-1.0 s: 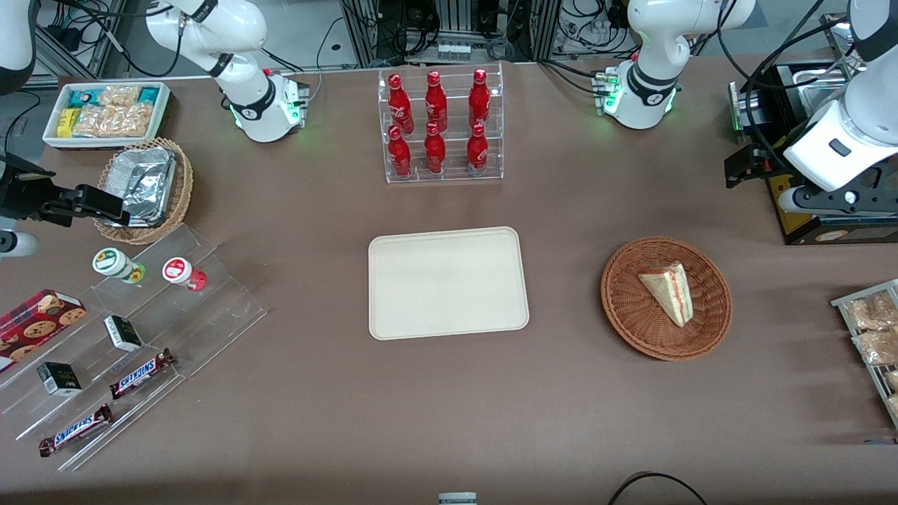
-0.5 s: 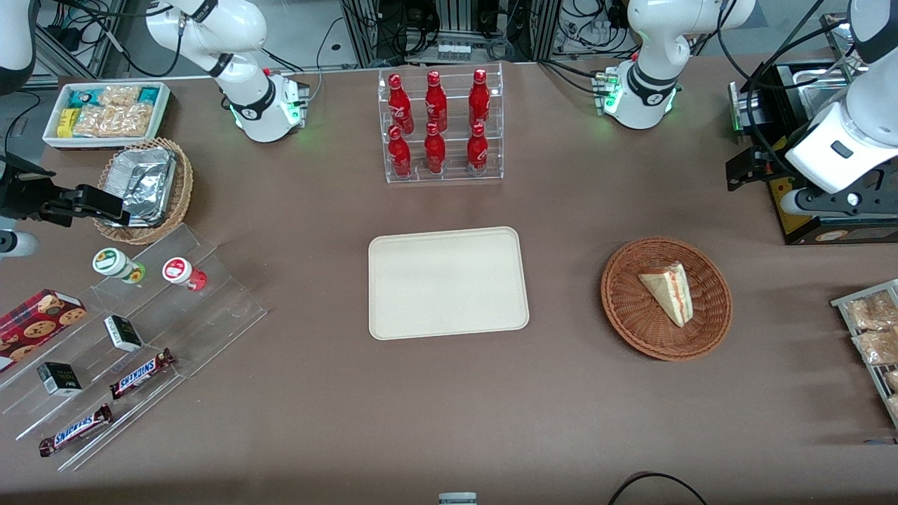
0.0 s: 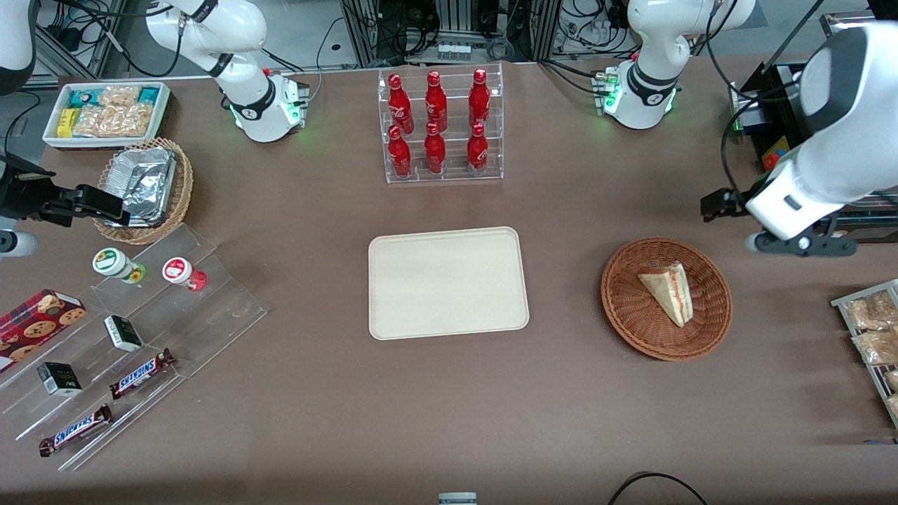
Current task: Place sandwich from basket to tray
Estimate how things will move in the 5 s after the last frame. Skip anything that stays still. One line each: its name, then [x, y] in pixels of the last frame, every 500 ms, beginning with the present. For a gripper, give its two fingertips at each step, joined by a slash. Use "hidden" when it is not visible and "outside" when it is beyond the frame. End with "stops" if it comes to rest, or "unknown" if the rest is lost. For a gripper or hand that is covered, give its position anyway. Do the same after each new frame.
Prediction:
triangular sandwich: [669, 293] [669, 293] [669, 293] [669, 293] [669, 293] [669, 293] [669, 293] [663, 288] [627, 281] [569, 278] [507, 278]
gripper: [707, 218]/[760, 220] [683, 247]/[730, 249] [668, 262]/[711, 263] [663, 268]/[704, 266] [664, 281]/[698, 264] [655, 287]/[686, 268] [660, 282]/[674, 274] [667, 273]/[672, 270] [629, 257]/[635, 255] [558, 247]/[565, 246] [491, 248]/[498, 248]

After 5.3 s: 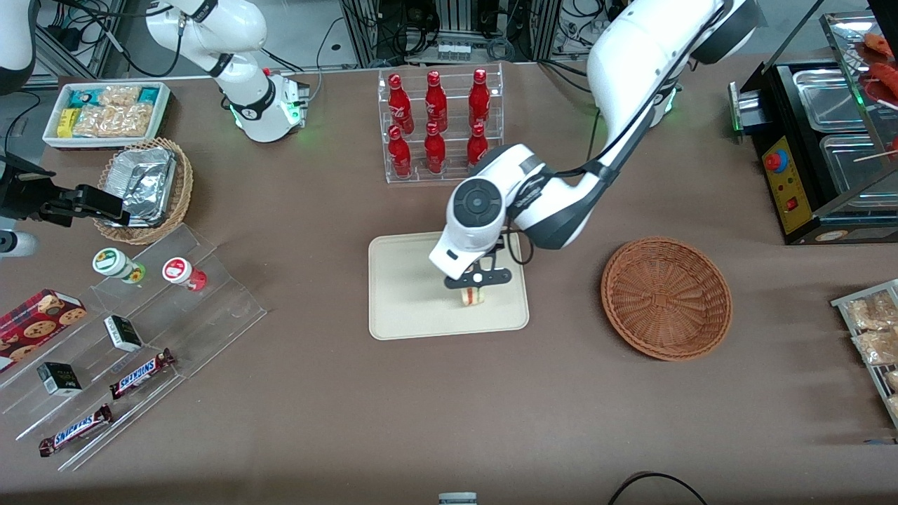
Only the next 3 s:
triangular sandwich: [470, 278] [461, 282] [452, 286] stops
gripper: [467, 255]/[474, 255] [449, 270]/[455, 269] [446, 270]/[452, 269] [431, 276]/[462, 271] [453, 280]/[494, 272] [533, 294]/[578, 291] [581, 279]/[629, 281]

